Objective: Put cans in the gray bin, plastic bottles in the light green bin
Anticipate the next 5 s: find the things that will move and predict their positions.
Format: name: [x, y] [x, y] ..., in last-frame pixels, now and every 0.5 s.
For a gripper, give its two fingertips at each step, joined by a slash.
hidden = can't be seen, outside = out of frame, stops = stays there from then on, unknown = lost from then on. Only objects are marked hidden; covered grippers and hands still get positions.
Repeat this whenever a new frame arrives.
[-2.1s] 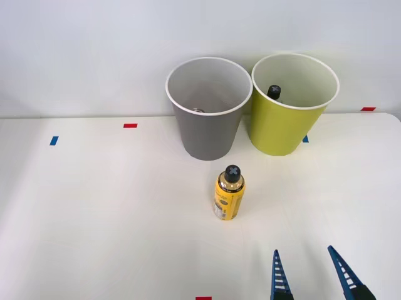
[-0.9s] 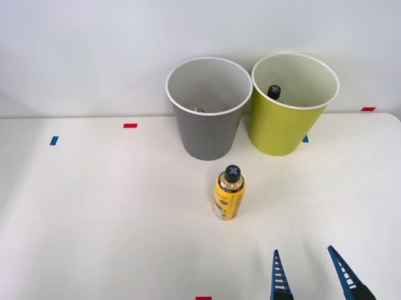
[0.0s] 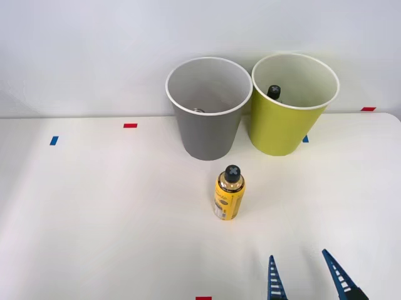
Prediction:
yellow-labeled plastic bottle with black cap: [229, 194] [229, 194] [229, 194] [229, 194] [229, 194] [229, 194] [229, 194] [231, 193] [234, 194] [242, 194] [260, 182]
robot's right gripper: [272, 258]/[321, 252] [247, 245]/[293, 229] [234, 218]/[277, 203] [218, 201]/[258, 185] [205, 182]/[244, 167] [203, 180]/[241, 166] [205, 182]/[243, 168] [213, 179]/[237, 169] [223, 177]/[231, 174] [229, 181]/[237, 178] [250, 164]/[259, 163]

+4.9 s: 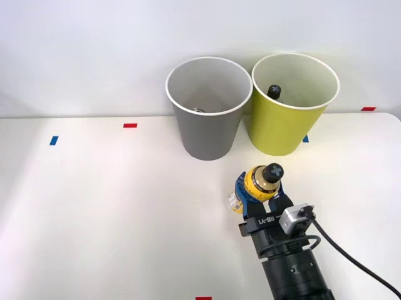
yellow-labeled plastic bottle with black cap: [255, 189] [274, 163] [285, 117] [314, 65] [349, 29] [350, 29] [333, 29] [323, 30] [319, 28] [294, 93] [289, 104]
robot's right gripper: [247, 171]/[256, 169] [263, 139]/[273, 138] [282, 94]/[293, 95] [308, 24]/[318, 26] outside/[361, 2] [352, 2]/[362, 6] [334, 4]/[342, 8] [324, 7]/[333, 10] [317, 7]/[332, 11] outside/[342, 9] [314, 8]/[346, 19]

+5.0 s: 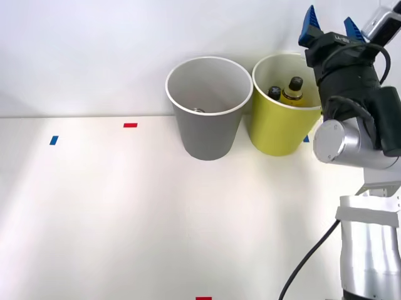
robot's right gripper: [314, 8]/[346, 19] [337, 49]/[373, 58] [339, 111]/[379, 117] [334, 155]/[374, 159] [325, 200]/[364, 203] [307, 238]/[349, 238] [303, 262]/[347, 262] [300, 269]/[343, 269] stops

